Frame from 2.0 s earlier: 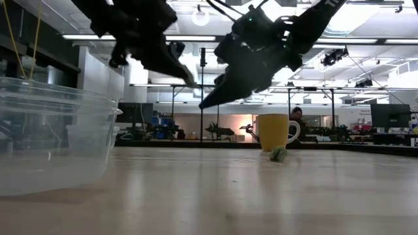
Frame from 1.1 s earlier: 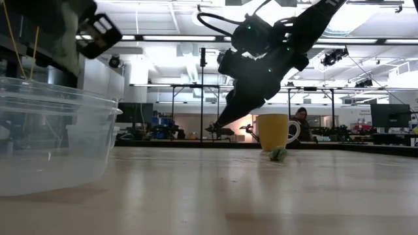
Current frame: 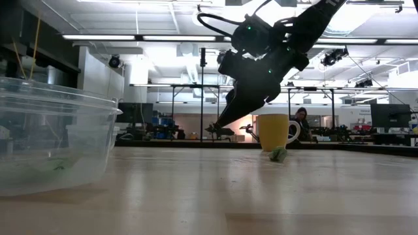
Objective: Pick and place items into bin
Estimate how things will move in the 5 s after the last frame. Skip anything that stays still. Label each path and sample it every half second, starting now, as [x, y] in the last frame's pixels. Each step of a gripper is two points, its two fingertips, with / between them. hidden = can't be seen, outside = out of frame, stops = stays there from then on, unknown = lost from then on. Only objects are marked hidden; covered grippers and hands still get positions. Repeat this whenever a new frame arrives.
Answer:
crumpled green plastic bag: hidden hidden hidden hidden [61, 44] [59, 95] [57, 163] stops
crumpled green plastic bag: [278, 154] [278, 154] [278, 154] [278, 154] [278, 154] [278, 154] [278, 154] [278, 154] [278, 154] [265, 142] [197, 84]
robot's left gripper: outside outside outside outside [69, 53]/[64, 49] [96, 56]/[78, 41] [109, 37]/[100, 30] [99, 49]/[89, 41] [98, 51]/[88, 45] stops
robot's right gripper: [219, 125]/[215, 127] [222, 127]/[218, 129] [222, 127]/[218, 129] [221, 128]/[218, 129] [220, 127]/[217, 129] [221, 128]/[218, 129] [228, 135]/[231, 137] [273, 135]/[273, 136] [275, 152]/[275, 148] [278, 159]/[278, 156] [191, 80]/[191, 80]

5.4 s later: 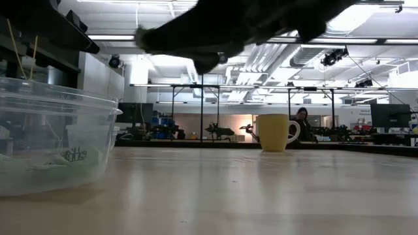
crumpled green plastic bag: [143, 38] [76, 23] [73, 131] [72, 152] stops
crumpled green plastic bag: hidden hidden hidden hidden hidden hidden hidden hidden hidden [347, 128] [104, 43]
robot's left gripper: [99, 50]/[88, 44] [98, 52]/[88, 46] [96, 56]/[84, 51] [89, 59]/[75, 53] [86, 59]/[70, 53] [86, 58]/[70, 52] [84, 59]/[67, 53] stops
robot's right gripper: [146, 40]/[146, 41] [81, 27]/[82, 28] [92, 28]/[101, 45] [378, 92]/[370, 94] outside outside outside outside outside [323, 122]/[323, 122] [97, 31]/[97, 31]

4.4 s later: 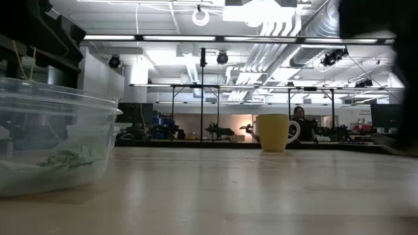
crumpled green plastic bag: [396, 145] [153, 60] [81, 38] [82, 131] stops
robot's left gripper: [83, 59]/[66, 53] [83, 59]/[66, 53] [82, 59]/[65, 53] [82, 60]/[65, 53] [82, 59]/[65, 53] [83, 60]/[67, 54] [77, 11]/outside outside [97, 37]/[84, 30] [96, 45]/[82, 37] [96, 48]/[83, 40]
robot's right gripper: [407, 153]/[407, 153] [113, 27]/[113, 27] [71, 24]/[72, 25] [59, 3]/[81, 40] [333, 62]/[329, 76] outside outside outside outside outside outside

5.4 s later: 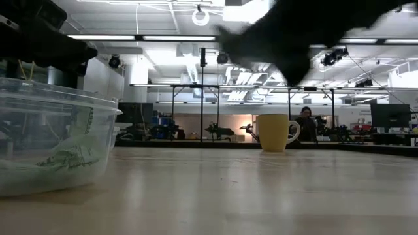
crumpled green plastic bag: [233, 48] [46, 46] [13, 133] [24, 137] stops
robot's left gripper: [96, 55]/[84, 47] [96, 55]/[84, 47] [95, 59]/[82, 51] [94, 59]/[82, 51] [95, 58]/[83, 50] [101, 52]/[91, 44] [111, 58]/[105, 52] [110, 60]/[105, 55] [111, 61]/[106, 55] [110, 60]/[104, 54] [109, 61]/[103, 53]
robot's right gripper: [234, 56]/[234, 57] [35, 47]/[35, 47] [86, 65]/[102, 73] [208, 62]/[210, 65] [283, 76]/[283, 77] [318, 73]/[318, 73] [322, 86]/[322, 86] [321, 63]/[321, 63] [323, 59]/[323, 59] [322, 62]/[322, 62] [322, 63]/[322, 63]

